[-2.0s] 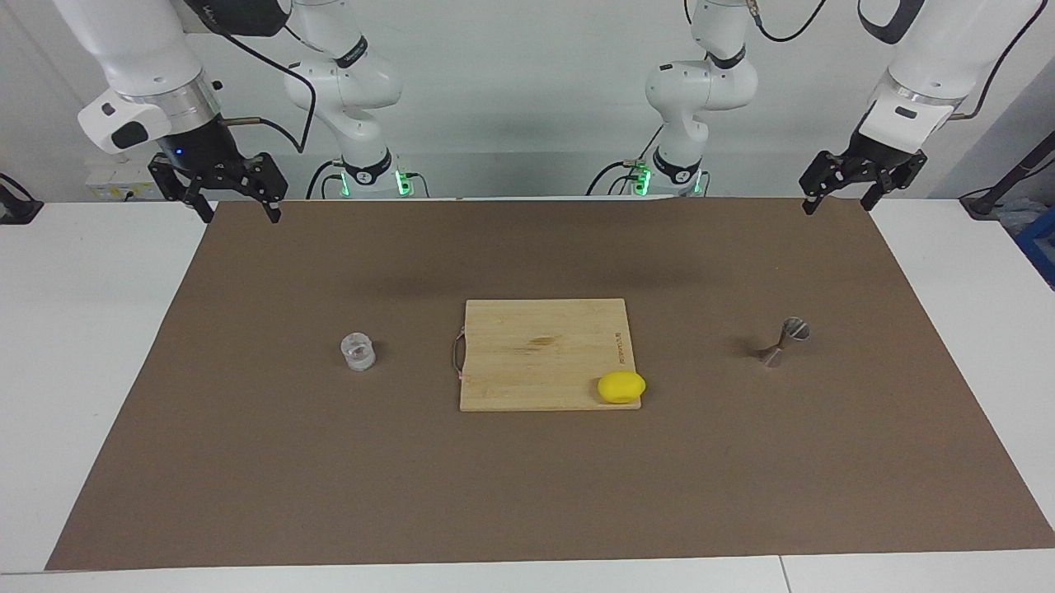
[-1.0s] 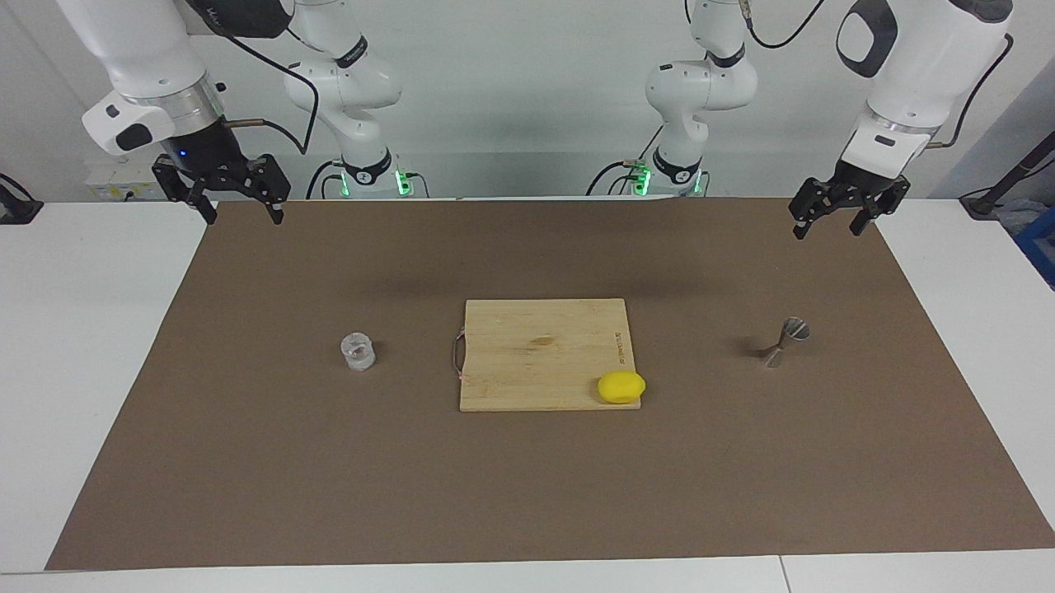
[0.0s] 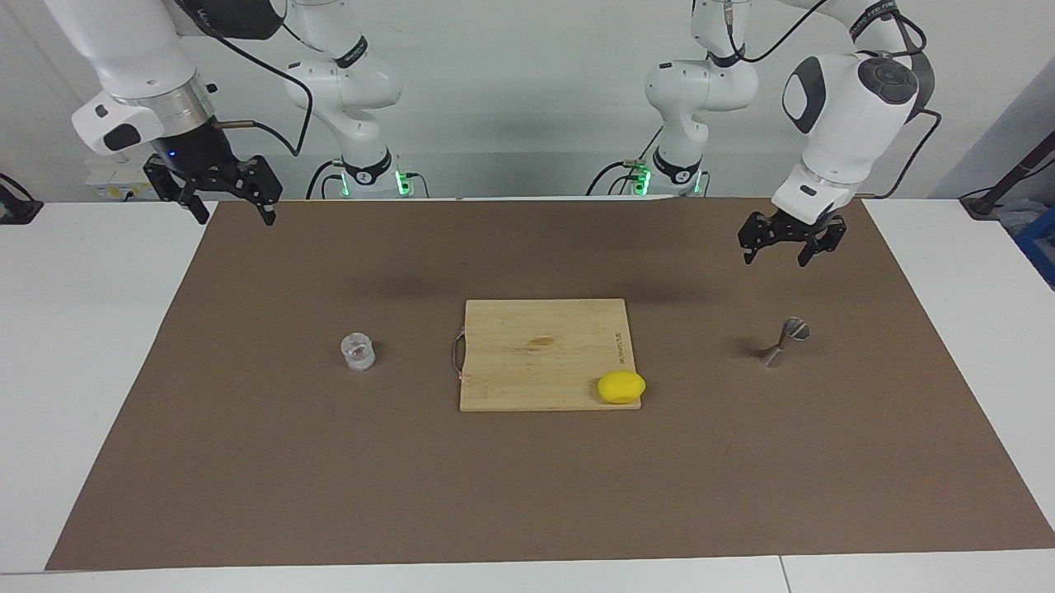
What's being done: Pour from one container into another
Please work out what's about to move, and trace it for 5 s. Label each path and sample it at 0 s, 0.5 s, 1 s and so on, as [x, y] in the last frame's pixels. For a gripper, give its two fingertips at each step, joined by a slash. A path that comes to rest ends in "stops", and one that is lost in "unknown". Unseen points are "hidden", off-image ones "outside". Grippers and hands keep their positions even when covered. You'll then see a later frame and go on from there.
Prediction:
robot's left gripper: [750, 260]/[800, 262] [711, 241]/[762, 249] [753, 230]/[796, 261] [782, 241]/[818, 278] [796, 251]/[825, 294] [812, 270]/[838, 316] [815, 290]/[838, 336] [802, 306]/[827, 349] [797, 307]/[826, 347] [790, 310]/[819, 349] [783, 313]/[812, 351]

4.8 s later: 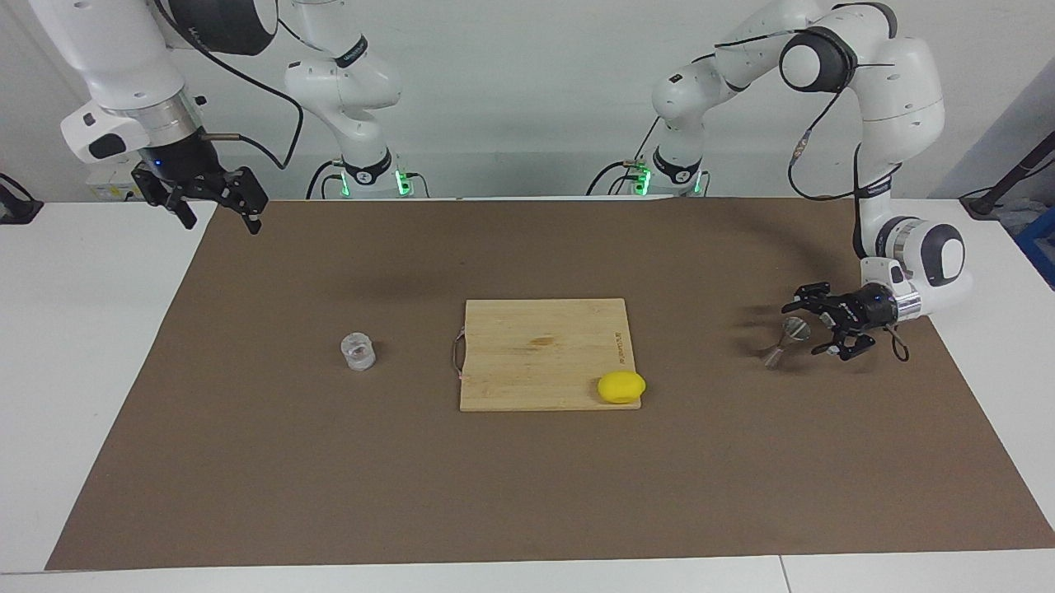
metal jigger: [786, 341] [786, 341] [786, 341] [785, 341] [782, 341] [780, 343] [779, 344] [759, 331] [739, 312] [672, 302] [620, 304]
robot's left gripper: [786, 312]/[814, 350] [782, 316]/[807, 350] [784, 321]/[804, 348] [782, 323]/[799, 347] [761, 322]/[776, 347] [766, 326]/[777, 344] [768, 330]/[774, 339] [747, 321]/[752, 332] [728, 297]/[732, 307] [653, 292]/[656, 302] [602, 295]/[606, 306]
robot's right gripper: [194, 225]/[254, 229] [206, 233]/[262, 238] [251, 258]/[282, 265] [285, 287]/[286, 311] [299, 289]/[287, 329] [313, 297]/[301, 343] [323, 300]/[313, 345] [328, 308]/[318, 351] [340, 318]/[329, 359] [352, 330]/[341, 372] [360, 336]/[348, 378]

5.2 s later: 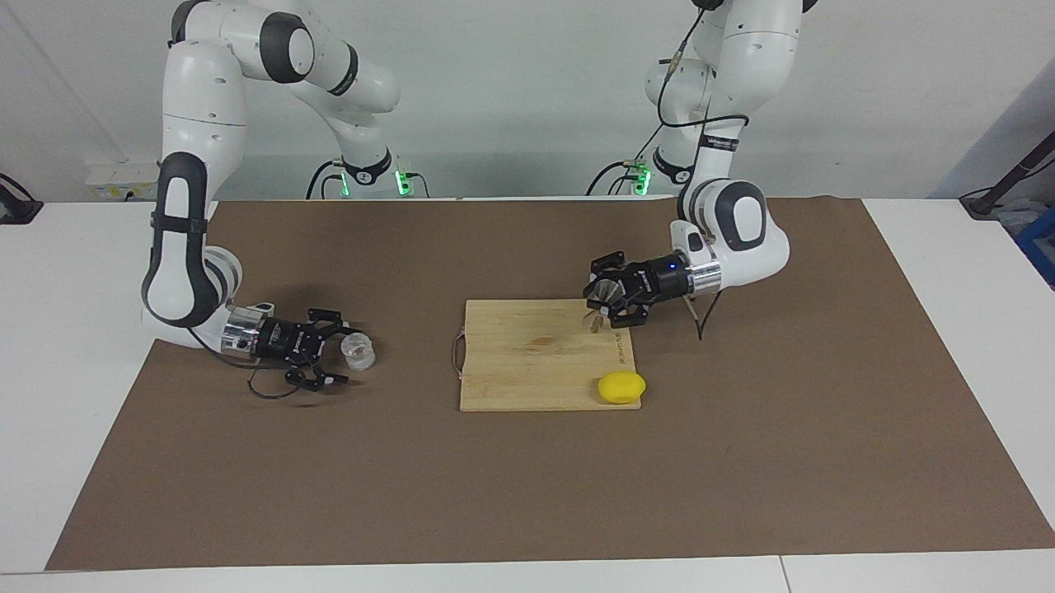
metal jigger: [600, 305] [550, 304] [528, 310] [518, 321] stops
small clear glass: [358, 351] [358, 352] [358, 354] [359, 358] [369, 353] [388, 340] [408, 332] [425, 331] [441, 329] [460, 323] [477, 317]
robot's left gripper: [579, 296]/[582, 306] [521, 297]/[525, 306] [503, 304]/[508, 313] [492, 322]/[498, 330] [491, 327]/[496, 336] [491, 329]/[497, 338] [490, 321]/[505, 345] [492, 314]/[515, 349] [507, 319]/[532, 354] [509, 310]/[533, 346] [518, 299]/[541, 335]
robot's right gripper: [362, 336]/[350, 378] [367, 338]/[356, 377] [370, 344]/[363, 372] [370, 348]/[365, 371] [379, 346]/[375, 368] [401, 327]/[398, 350] [423, 321]/[422, 345] [432, 322]/[432, 346] [451, 321]/[452, 345] [467, 316]/[470, 338] [480, 311]/[484, 333]

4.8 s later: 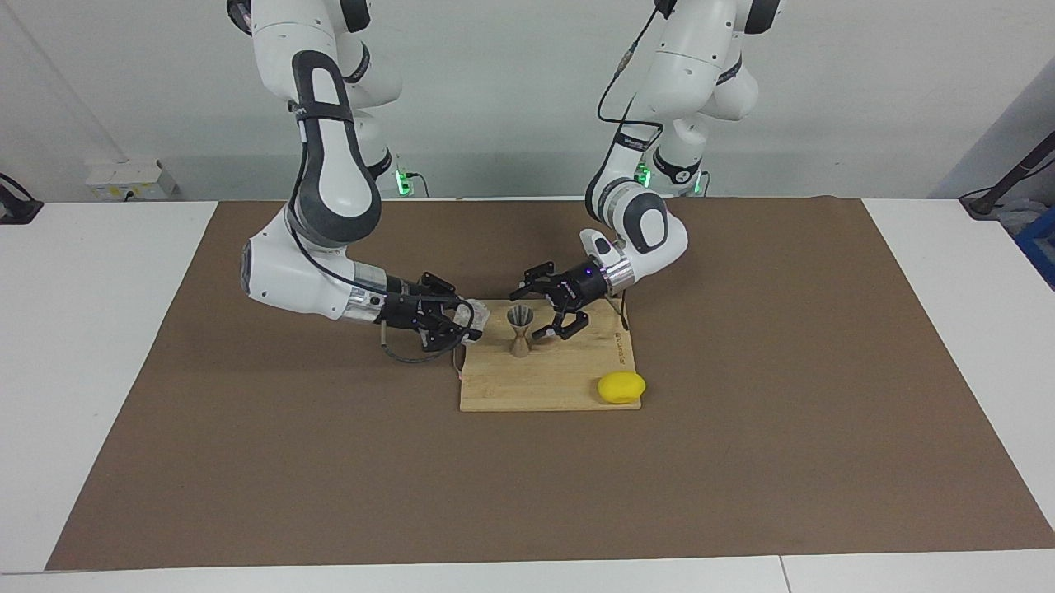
small clear glass: [471, 320] [483, 315] [490, 312] [496, 309] [499, 307] [502, 306] stops
robot's left gripper: [511, 301]/[533, 337] [539, 298]/[561, 334] [599, 292]/[621, 327] [657, 274]/[677, 307] [734, 256]/[750, 287] [790, 249]/[801, 280] [829, 238]/[838, 271] [827, 204]/[842, 239] [793, 194]/[819, 233] [751, 199]/[799, 227] [756, 202]/[807, 220]
robot's right gripper: [475, 312]/[479, 334] [489, 309]/[493, 332] [492, 308]/[496, 331] [494, 306]/[500, 328] [495, 304]/[501, 327] stops

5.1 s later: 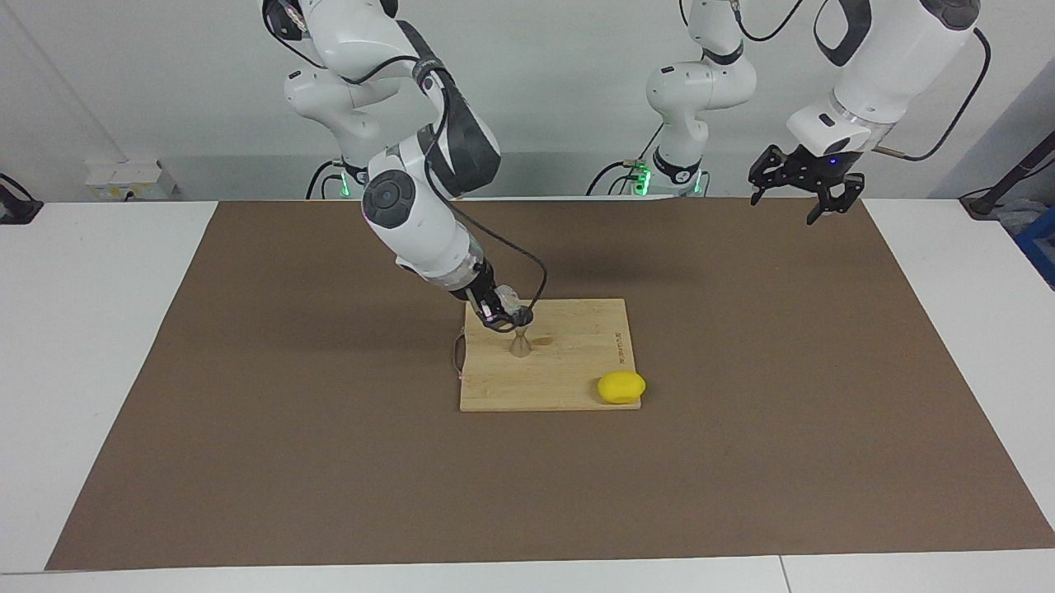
small clear glass: [509, 303] [510, 303] [511, 301] [512, 301] [513, 301] [512, 301] [509, 303] [507, 302] [481, 311] [446, 325] [393, 341]
robot's left gripper: [757, 202]/[808, 219] [779, 202]/[830, 213] [781, 209]/[832, 213] [786, 237]/[838, 241] [793, 246]/[844, 248] [796, 240]/[846, 239] stops
robot's right gripper: [498, 298]/[506, 320] [498, 298]/[505, 320] [497, 298]/[505, 320] [496, 299]/[504, 321] [499, 297]/[507, 319] [499, 298]/[507, 319] [497, 299]/[504, 322] [500, 299]/[506, 322] [479, 307]/[484, 331] [451, 317]/[451, 342] [406, 333]/[399, 359]

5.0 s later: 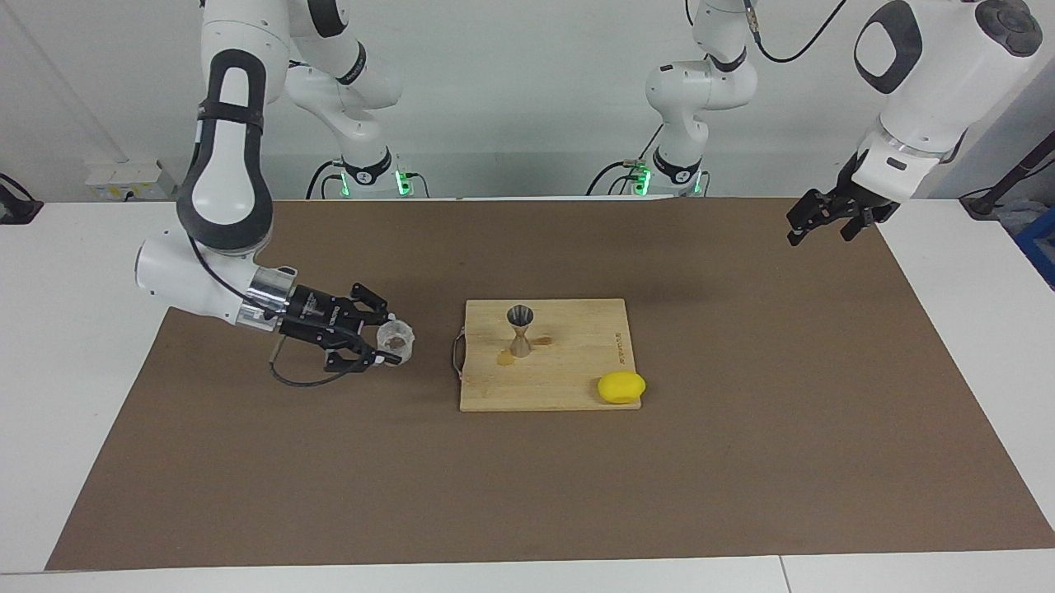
small clear glass: [394, 341] [372, 353] [357, 354] [368, 353] [381, 352] stops
robot's right gripper: [408, 332]/[401, 359] [388, 343]/[380, 369] [373, 346]/[365, 369] [385, 346]/[378, 368] [395, 345]/[389, 367] [392, 350]/[386, 371] [394, 349]/[388, 371] [396, 343]/[389, 374] [382, 328]/[377, 366] [340, 295]/[352, 326] [276, 279]/[311, 303]

